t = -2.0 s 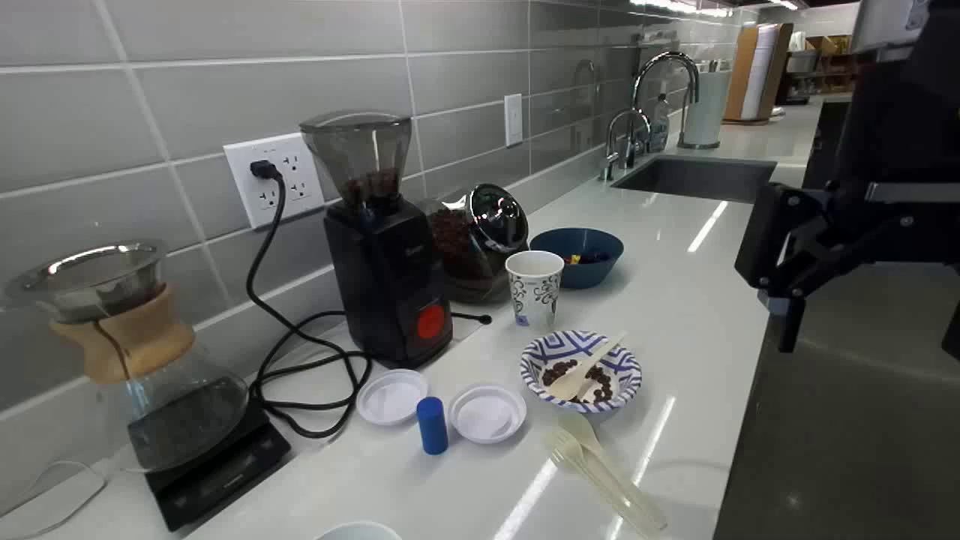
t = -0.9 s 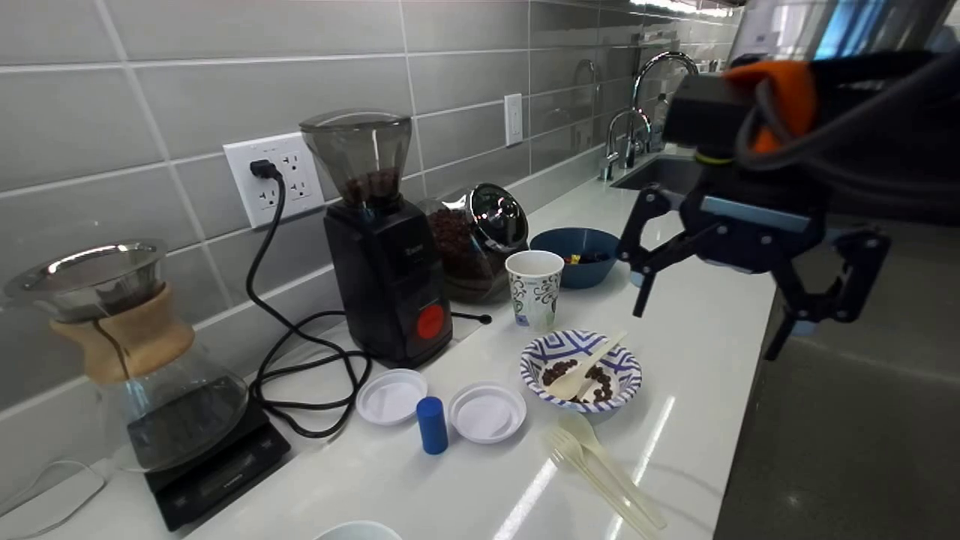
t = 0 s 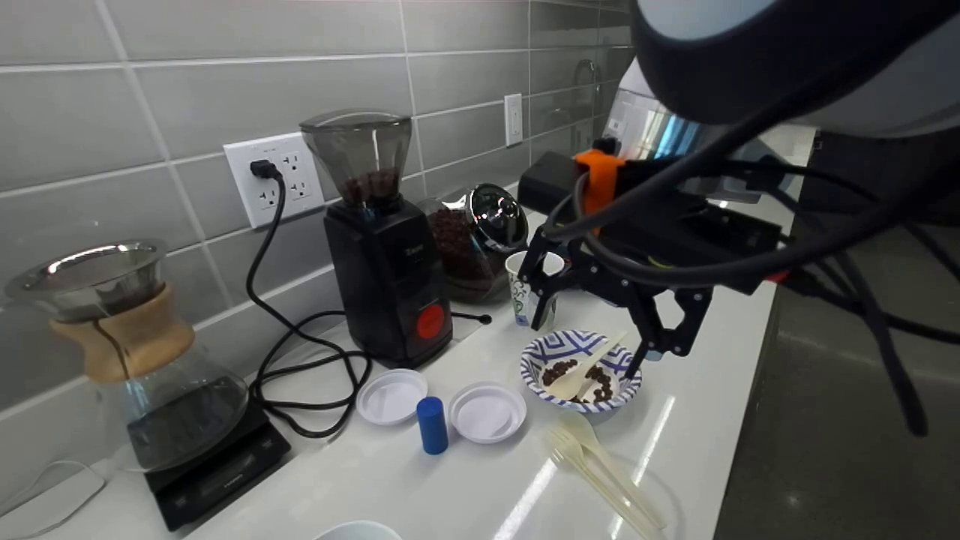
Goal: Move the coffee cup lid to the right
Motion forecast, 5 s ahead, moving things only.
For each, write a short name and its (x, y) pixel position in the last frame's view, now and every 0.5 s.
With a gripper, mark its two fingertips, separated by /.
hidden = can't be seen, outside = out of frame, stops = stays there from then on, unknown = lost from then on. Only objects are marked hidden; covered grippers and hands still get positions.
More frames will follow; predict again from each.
white coffee cup lid: (487, 414) (487, 414) (487, 414) (487, 414) (491, 412) (501, 407) (503, 407) (501, 423) (498, 447) stops
gripper: (628, 369)/(543, 326) (547, 398)/(479, 354) (514, 403)/(454, 361) (511, 415)/(452, 374) (515, 415)/(456, 374) (517, 418)/(458, 377) (523, 421)/(465, 381) (504, 418)/(475, 399) (479, 400)/(478, 400) (479, 399)/(472, 394) (532, 416)/(487, 386)

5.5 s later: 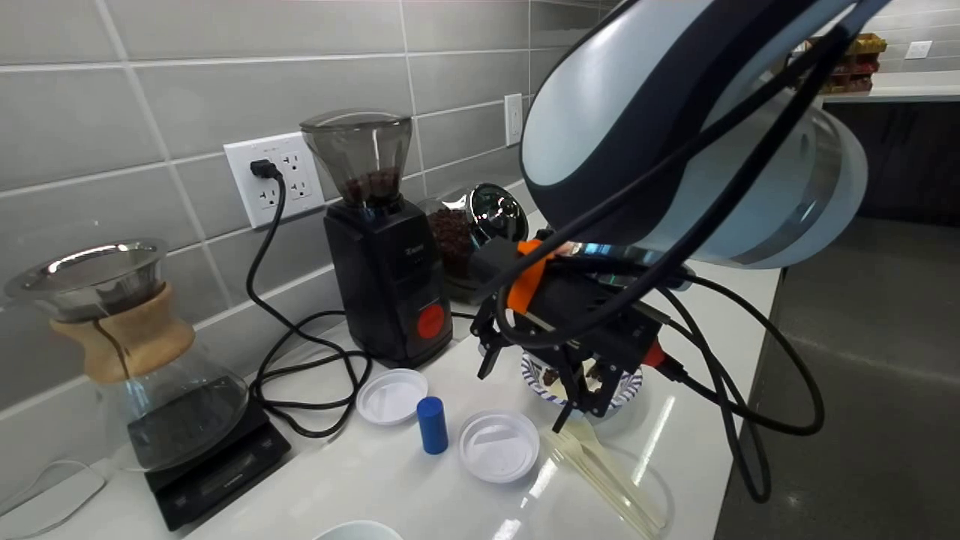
white coffee cup lid: (498, 447) (498, 447) (499, 446) (506, 441) (524, 440) (532, 440) (548, 478) (557, 496) stops
gripper: (555, 424)/(488, 376) (540, 434)/(478, 385) (527, 446)/(467, 396) (531, 446)/(472, 397) (550, 455)/(489, 407) (548, 455)/(497, 416) (527, 441)/(509, 427) (517, 429)/(516, 429) (520, 426)/(500, 412) (624, 407)/(552, 376) (631, 418)/(543, 381)

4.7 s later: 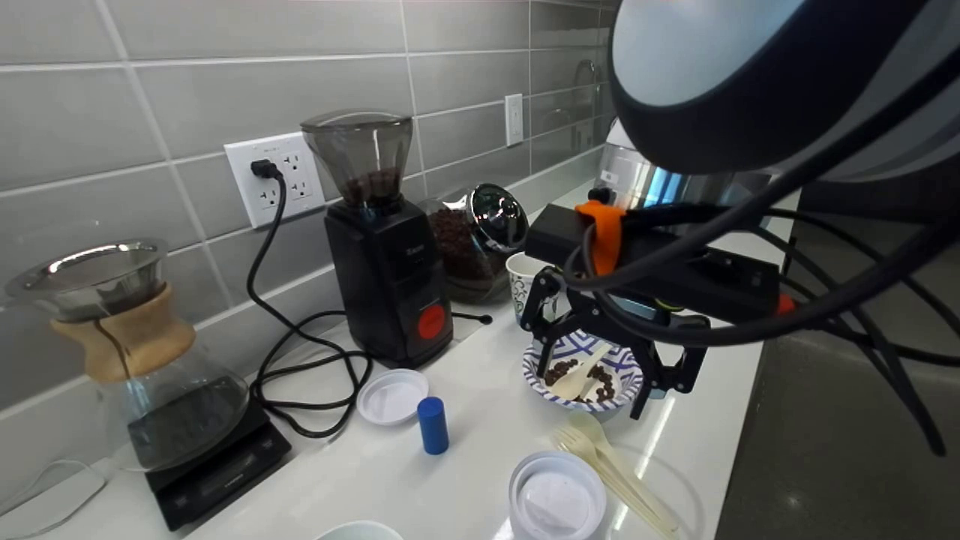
gripper: (631, 408)/(547, 372) (631, 440)/(540, 407) (616, 473)/(523, 466) (576, 475)/(483, 473) (581, 480)/(488, 478) (587, 475)/(497, 475) (598, 488)/(507, 486) (603, 497)/(512, 495) stops

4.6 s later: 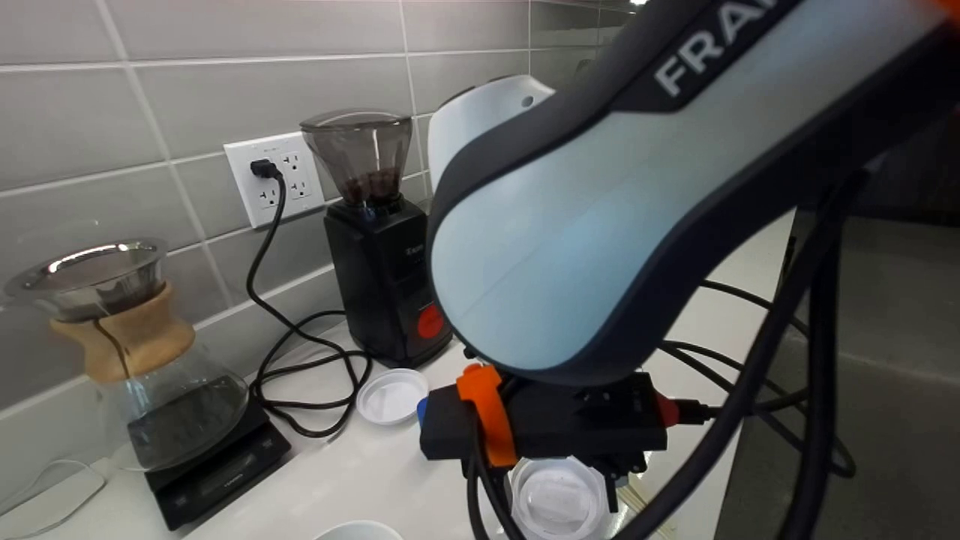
white coffee cup lid: (558, 499) (559, 497) (561, 494) (557, 494) (553, 495) (543, 493) (534, 489) (529, 487) (525, 484) (522, 481) (514, 472)
gripper: (607, 498)/(513, 500) (610, 496)/(514, 501) (625, 481)/(532, 486) (629, 480)/(537, 485) (612, 482)/(524, 486) (595, 487)/(510, 488) (584, 482)/(499, 482) (582, 481)/(497, 481) (576, 472)/(491, 472) (569, 468)/(485, 467) (568, 472)/(484, 471)

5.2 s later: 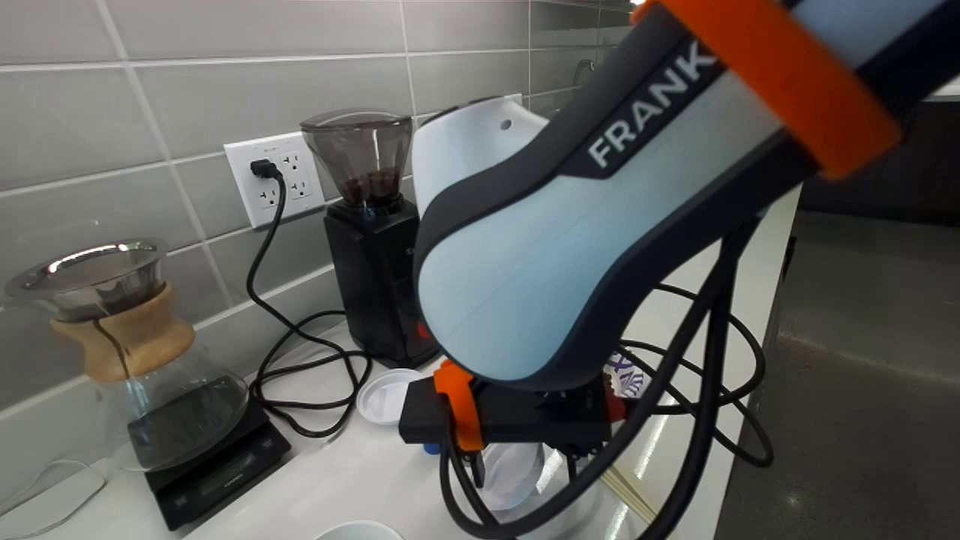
white coffee cup lid: (507, 467) (506, 467) (507, 468) (509, 467) (544, 417) (610, 332) (648, 296) (687, 270) (711, 264) (703, 285) (685, 297)
gripper: (569, 475)/(485, 475) (565, 477)/(485, 479) (530, 475)/(493, 476) (507, 474)/(502, 475) (559, 433)/(553, 434) (620, 335)/(614, 336) (647, 310)/(641, 312) (704, 275)/(698, 277) (727, 268)/(723, 271) (719, 298)/(715, 300) (697, 297)/(693, 299)

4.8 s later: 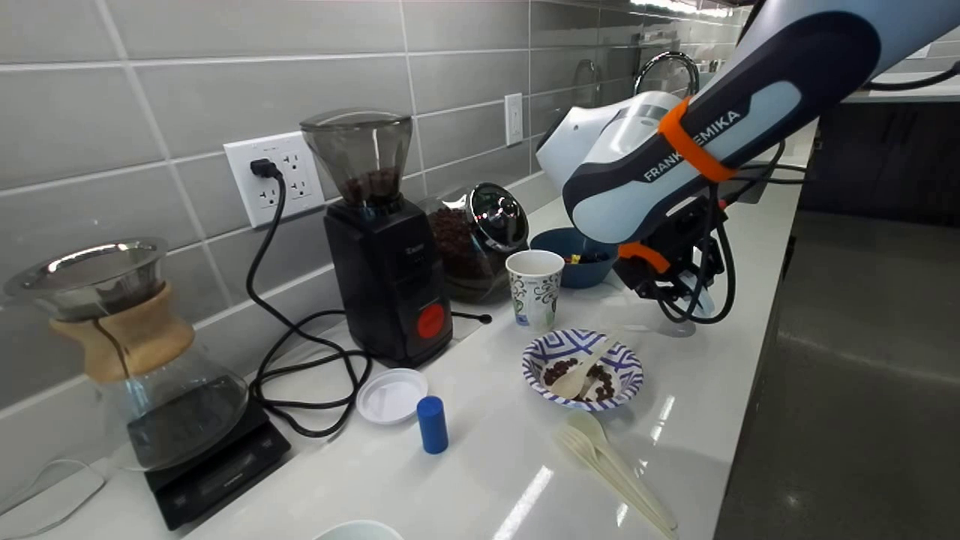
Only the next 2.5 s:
white coffee cup lid: (691, 294) (675, 301) (673, 306) (672, 311) stops
gripper: (705, 298)/(702, 300) (688, 299)/(685, 301) (686, 296)/(666, 310) (681, 285)/(639, 314) (656, 285)/(605, 307) (695, 255)/(637, 269)

